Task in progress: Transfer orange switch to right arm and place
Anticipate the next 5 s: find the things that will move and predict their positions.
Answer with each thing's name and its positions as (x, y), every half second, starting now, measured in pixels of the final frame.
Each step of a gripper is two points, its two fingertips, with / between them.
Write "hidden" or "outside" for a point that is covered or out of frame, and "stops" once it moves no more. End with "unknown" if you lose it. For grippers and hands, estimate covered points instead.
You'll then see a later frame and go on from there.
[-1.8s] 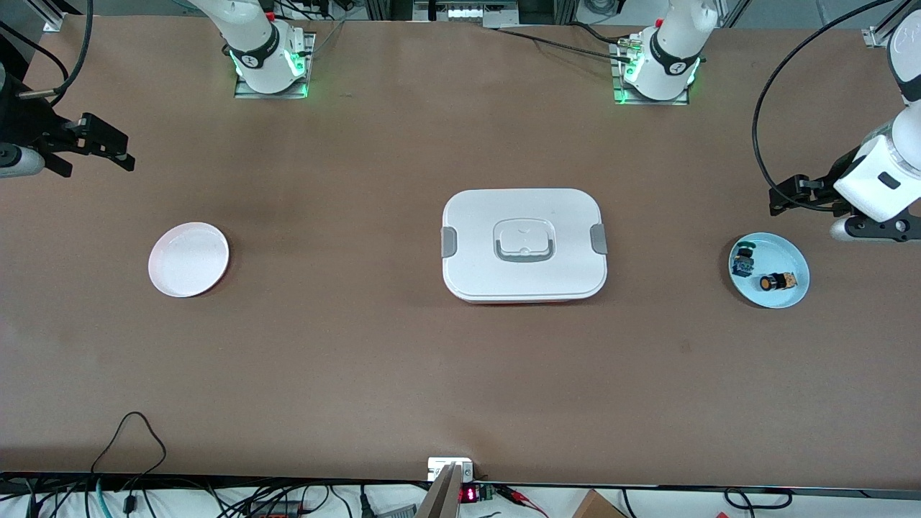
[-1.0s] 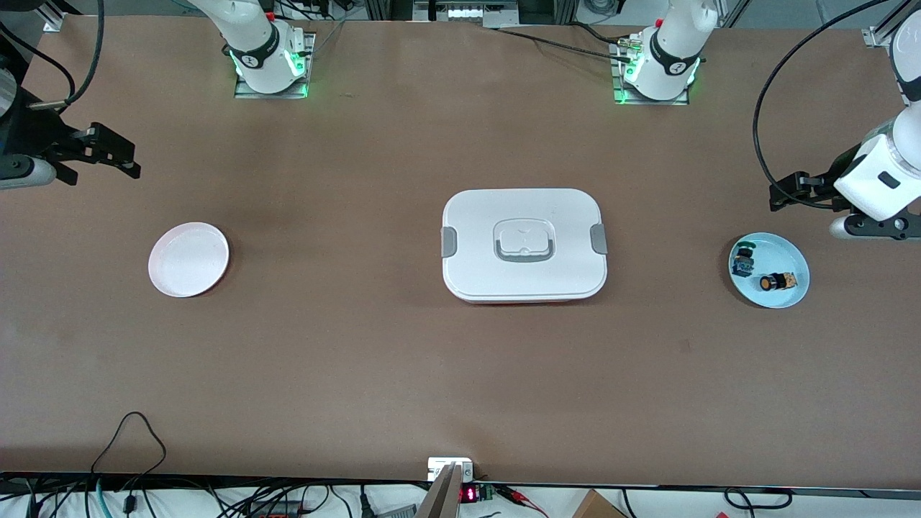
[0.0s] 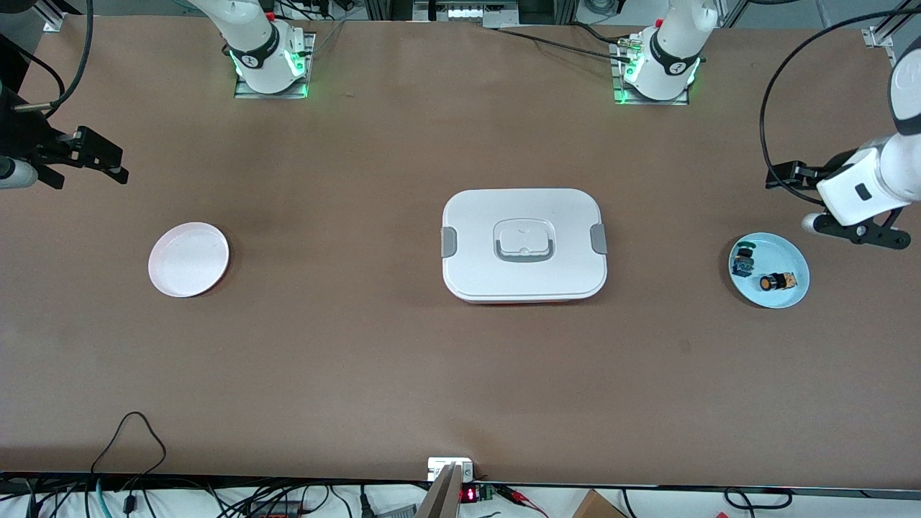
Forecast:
orange and black switch: (777, 282) (777, 282) (777, 282) (777, 282) (777, 282) (777, 282) (777, 282) (781, 271) (699, 255) (621, 241) (557, 237)
robot's left gripper: (769, 184)/(821, 195) (787, 229)/(836, 240) (798, 265)/(843, 265) (774, 283)/(816, 282) (762, 284)/(801, 282) (758, 283)/(794, 280) (763, 287)/(791, 287) (779, 271)/(808, 274) (707, 250)/(725, 259) (612, 230)/(620, 255) (543, 219)/(542, 258)
robot's right gripper: (64, 184)/(123, 179) (49, 182)/(110, 179) (17, 178)/(79, 179) (25, 180)/(87, 180) (28, 184)/(89, 184) (31, 186)/(91, 186) (35, 192)/(95, 191) stops

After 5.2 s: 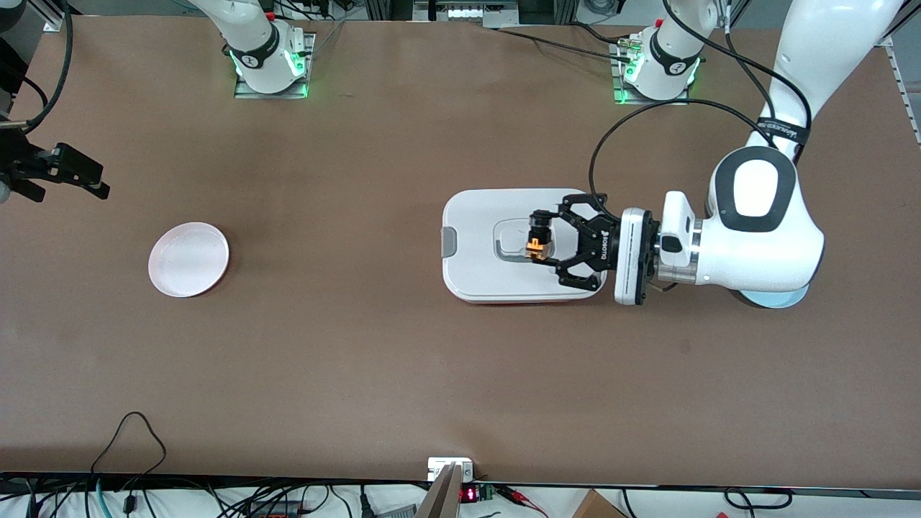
orange and black switch: (538, 236) (508, 228) (478, 219) (471, 215) (470, 213) (469, 213) (469, 213) (469, 213) (469, 213) (469, 213) (452, 220)
robot's left gripper: (532, 216)/(530, 257) (493, 207)/(490, 249) (466, 198)/(465, 240) (466, 198)/(466, 240) (465, 196)/(464, 237) (465, 196)/(464, 237) (465, 195)/(463, 236) (464, 194)/(463, 236) (464, 194)/(463, 235) (464, 194)/(462, 235) (466, 182)/(464, 238)
robot's right gripper: (44, 196)/(104, 194) (134, 195)/(175, 174) (266, 207)/(270, 186) (378, 230)/(375, 218) (428, 243)/(425, 230) (465, 238)/(462, 228) (481, 231)/(480, 223) stops

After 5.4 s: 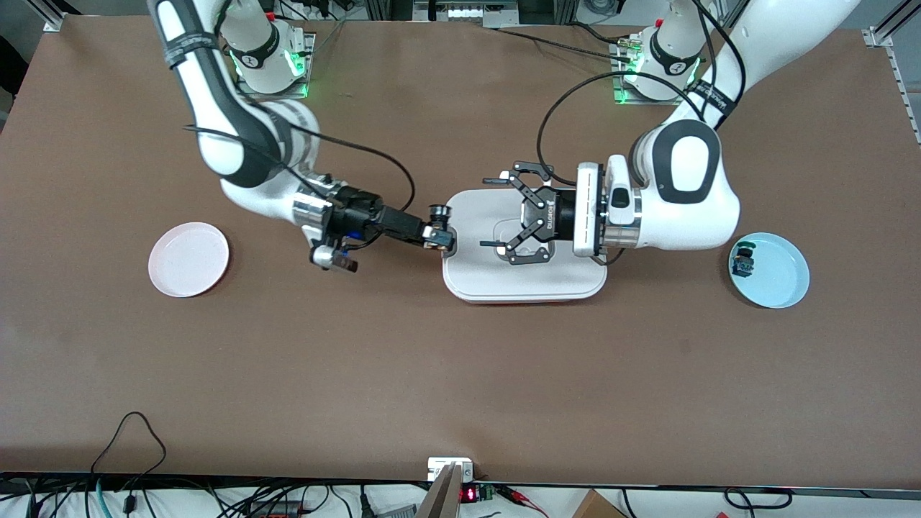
orange and black switch: (439, 226) (351, 247) (276, 253) (179, 259) (170, 259) (187, 254) (193, 254) stops
robot's left gripper: (481, 185)/(479, 242) (553, 175)/(545, 227) (627, 177)/(634, 221) (687, 178)/(718, 212) (741, 179)/(792, 203) (784, 192)/(847, 195) (759, 204)/(816, 205) (757, 196)/(815, 197) stops
robot's right gripper: (458, 245)/(456, 241) (370, 266)/(372, 260) (286, 269)/(295, 261) (175, 271)/(191, 263) (153, 281)/(171, 275) (177, 264)/(194, 261) (182, 263)/(199, 260) (169, 266)/(208, 259) (127, 253)/(174, 243) (116, 202)/(171, 192) (104, 184)/(163, 173)

